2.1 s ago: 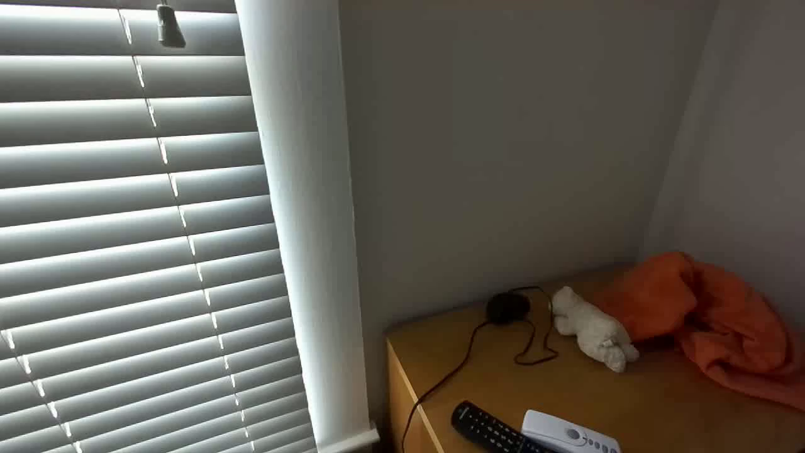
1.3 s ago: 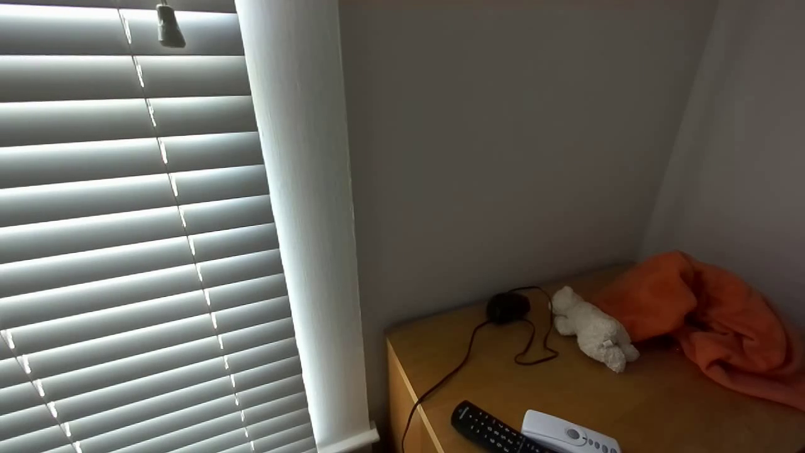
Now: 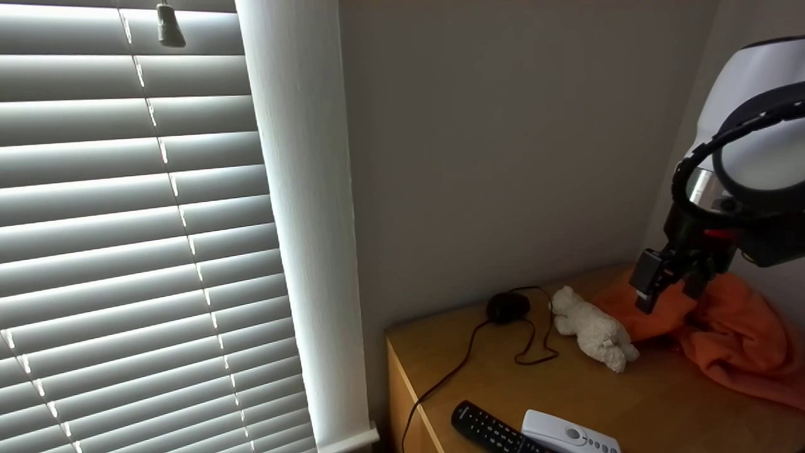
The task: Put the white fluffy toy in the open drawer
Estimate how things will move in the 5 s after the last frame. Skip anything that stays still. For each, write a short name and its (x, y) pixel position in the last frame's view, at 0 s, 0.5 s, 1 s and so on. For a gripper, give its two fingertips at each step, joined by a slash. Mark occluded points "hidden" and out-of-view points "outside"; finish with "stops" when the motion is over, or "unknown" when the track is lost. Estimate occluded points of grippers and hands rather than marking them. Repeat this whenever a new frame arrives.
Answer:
white fluffy toy: (595, 328) (595, 328) (595, 328) (595, 328) (595, 328) (595, 328) (595, 328) (595, 331) (599, 332) (627, 332) (688, 352)
gripper: (689, 297)/(646, 310) (667, 310)/(618, 316) (659, 311)/(611, 317) (654, 309)/(606, 315) (634, 312)/(592, 321) (618, 321)/(580, 331) (615, 328)/(579, 340) (609, 340)/(580, 351) (602, 342)/(591, 344) (631, 333)/(620, 333) (703, 357)/(690, 355)

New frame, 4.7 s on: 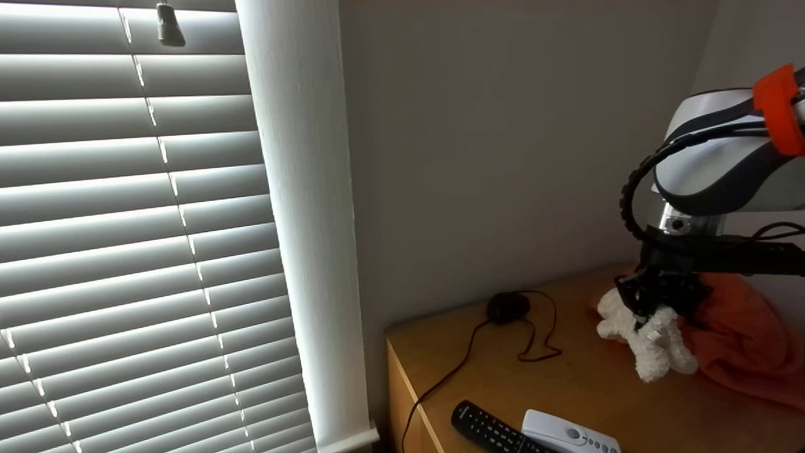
white fluffy toy: (646, 332) (724, 369) (782, 400) (803, 415) hidden hidden hidden hidden hidden hidden hidden
gripper: (654, 336)/(643, 336) (745, 377)/(729, 373) (804, 416)/(785, 408) outside outside outside outside outside outside outside outside

